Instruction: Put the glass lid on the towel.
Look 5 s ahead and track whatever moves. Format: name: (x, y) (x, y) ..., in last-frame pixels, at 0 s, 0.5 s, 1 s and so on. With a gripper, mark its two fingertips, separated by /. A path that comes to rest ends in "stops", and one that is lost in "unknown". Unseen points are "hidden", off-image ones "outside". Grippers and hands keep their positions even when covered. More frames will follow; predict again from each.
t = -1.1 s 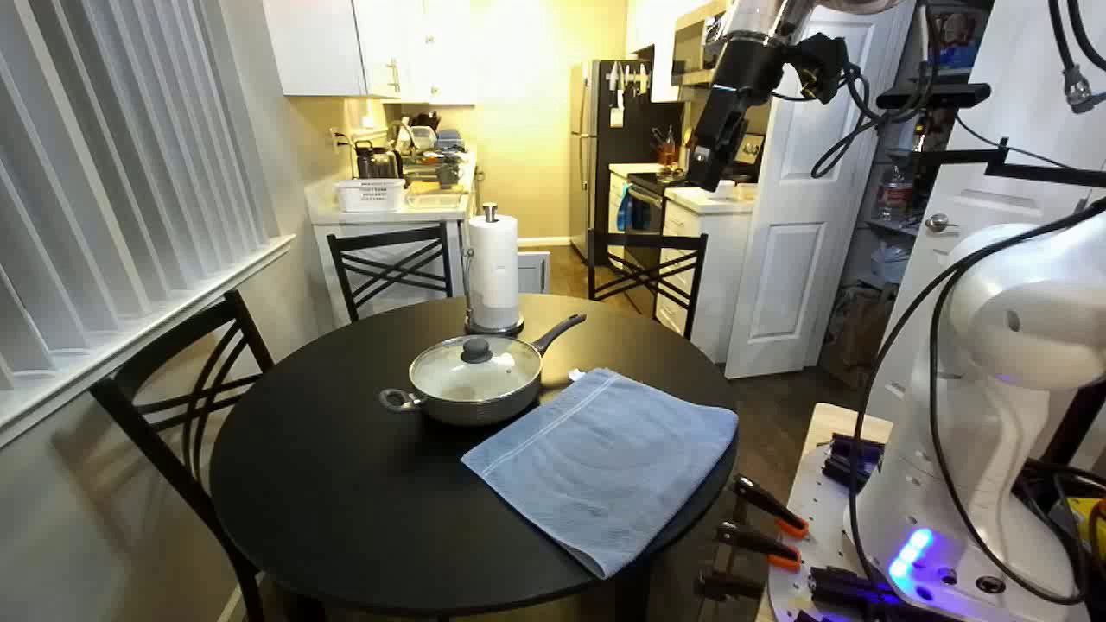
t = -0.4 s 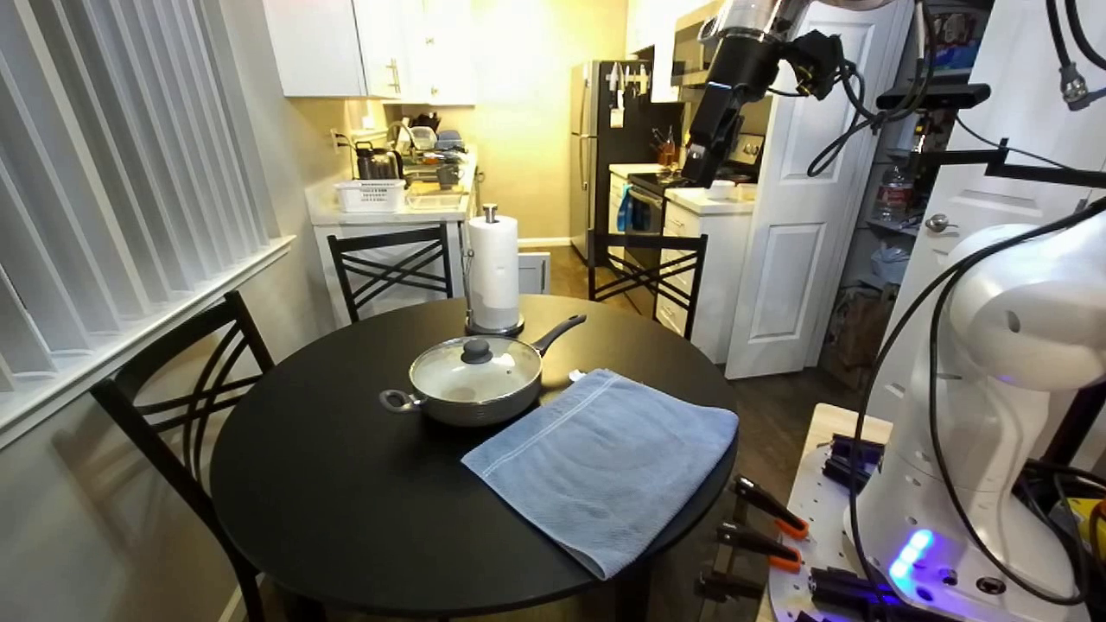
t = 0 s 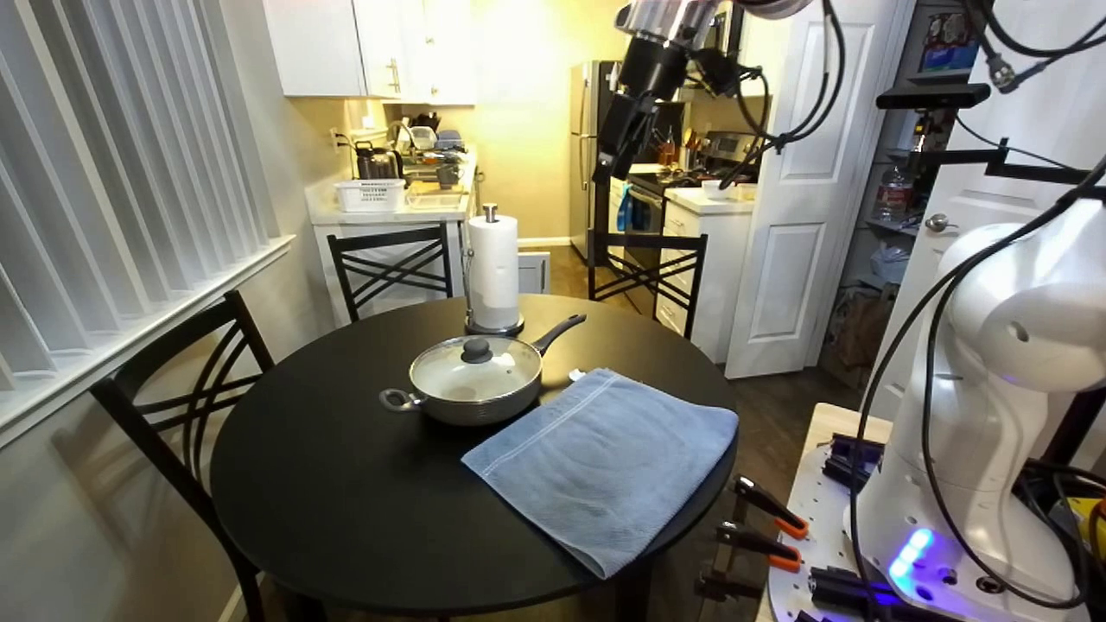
glass lid with black knob: (475, 366) (475, 366) (475, 366) (475, 366) (475, 366) (475, 366) (475, 366) (475, 366) (475, 366) (475, 365) (472, 343)
gripper: (620, 179)/(601, 183) (580, 249)/(556, 262) (577, 254)/(553, 268) (572, 259)/(547, 273) (530, 307)/(503, 323) (496, 324)/(468, 340) (495, 328)/(467, 345) (492, 337)/(464, 353) (491, 342)/(466, 356) (488, 347)/(471, 357) (483, 318)/(466, 326)

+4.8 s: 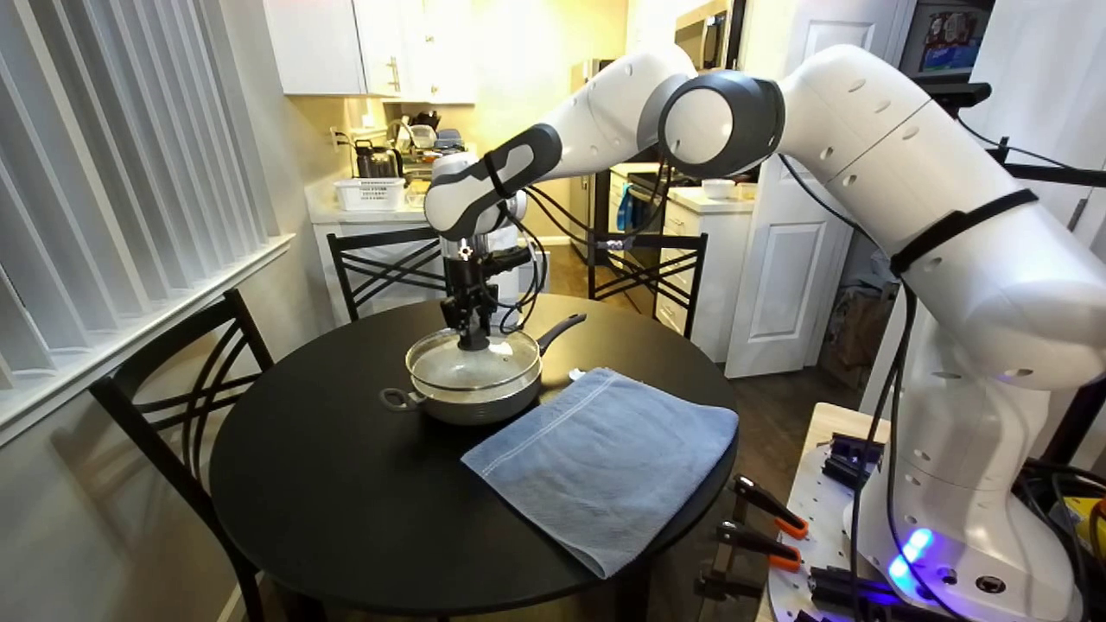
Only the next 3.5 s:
glass lid with black knob: (472, 358) (473, 325) (486, 347) (524, 382) (556, 409) (575, 425) (595, 441) (605, 449)
gripper: (486, 337)/(468, 346) (488, 303)/(470, 311) (502, 326)/(484, 334) (538, 357)/(520, 367) (586, 397)/(571, 411) (617, 420)/(605, 437) (619, 419)/(606, 436) (609, 421)/(592, 439)

